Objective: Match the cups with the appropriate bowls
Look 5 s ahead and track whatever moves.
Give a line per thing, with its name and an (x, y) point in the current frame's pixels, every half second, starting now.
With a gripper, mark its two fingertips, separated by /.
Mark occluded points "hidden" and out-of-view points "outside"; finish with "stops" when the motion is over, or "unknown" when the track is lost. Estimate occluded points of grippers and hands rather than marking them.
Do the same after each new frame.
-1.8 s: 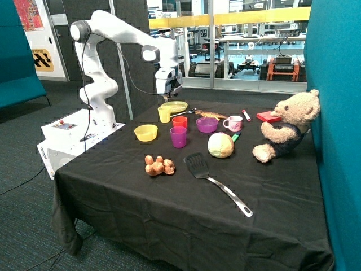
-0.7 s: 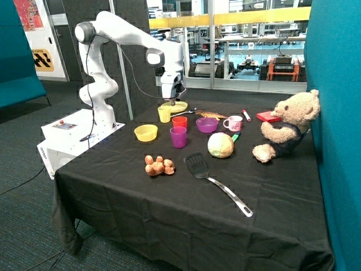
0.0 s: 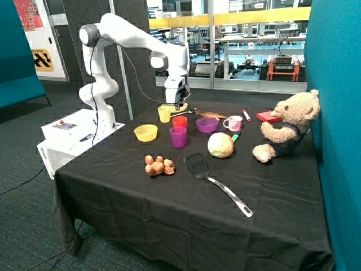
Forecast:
gripper: (179, 110)/(181, 107) (180, 113)/(183, 111) (178, 119)/(181, 115) (177, 124)/(180, 121) (177, 126)/(180, 123) (177, 128)/(179, 125) (177, 130)/(180, 127) (180, 130)/(182, 127) stops

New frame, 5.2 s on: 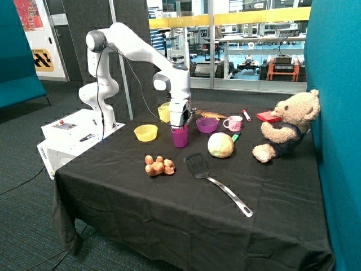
purple plastic cup: (180, 137) (181, 134) (184, 128) (190, 120) (194, 117) (197, 115) (201, 112) (206, 111) (207, 112) (207, 115) (206, 119)
gripper: (182, 129)/(182, 129) (182, 127)/(182, 127) (185, 120)/(185, 120) (192, 111)/(192, 111) (195, 106)/(195, 105) (198, 105)/(198, 105) (202, 105)/(202, 105) (206, 103)/(206, 103) (208, 105)/(208, 105) (208, 108)/(208, 108) (206, 113)/(206, 113)

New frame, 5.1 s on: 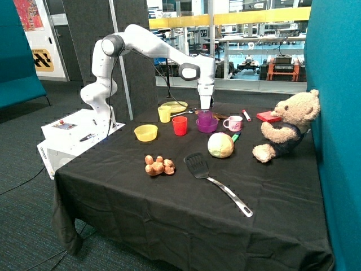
gripper: (206, 113)/(206, 113) (206, 113)/(206, 113) (206, 113)/(206, 113) (206, 116)/(206, 111) (206, 114)/(205, 109) (204, 108)/(203, 103) (197, 101)/(196, 97) (187, 98)/(187, 95) (178, 96)/(177, 94) (173, 98)/(173, 96) (170, 98)/(171, 95)

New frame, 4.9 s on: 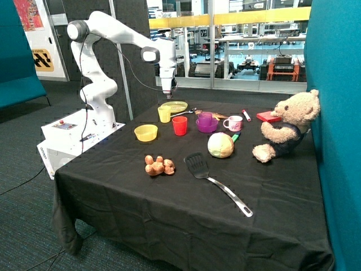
gripper: (170, 98)/(171, 96) (170, 94)/(171, 91) (169, 96)/(170, 93) (165, 100)/(167, 98) (163, 103)/(165, 100) (162, 107)/(163, 104) (161, 109)/(162, 106) (161, 111)/(163, 108) (162, 112)/(164, 109) (164, 113)/(165, 110) (164, 114)/(166, 111)

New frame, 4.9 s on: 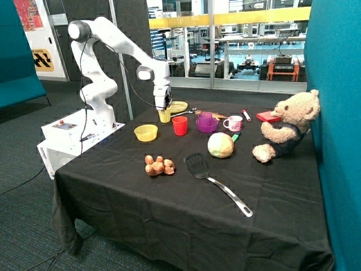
yellow plastic cup: (165, 114) (165, 114) (165, 114) (165, 114) (166, 113) (166, 112) (166, 109) (164, 106) (160, 106) (155, 109) (151, 113)
gripper: (164, 114)/(166, 111) (164, 115)/(166, 112) (165, 114)/(166, 113) (166, 113)/(166, 113) (166, 113)/(166, 113) (167, 110)/(167, 110) (166, 107)/(166, 107) (165, 103)/(165, 103) (159, 103)/(159, 103) (152, 107)/(152, 107) (147, 111)/(147, 111)

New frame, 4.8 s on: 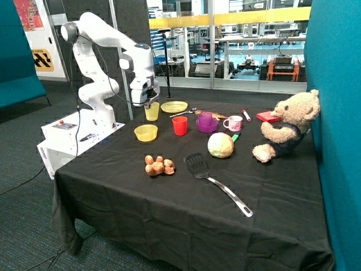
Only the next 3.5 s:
yellow plastic cup: (152, 111) (150, 116) (149, 121) (149, 125) (149, 127) stops
gripper: (148, 109)/(149, 109) (146, 114)/(146, 114) (145, 119)/(146, 119) (145, 123)/(145, 123) (145, 125)/(145, 125) (144, 127)/(147, 124) (143, 128)/(149, 124) (144, 123)/(149, 119)

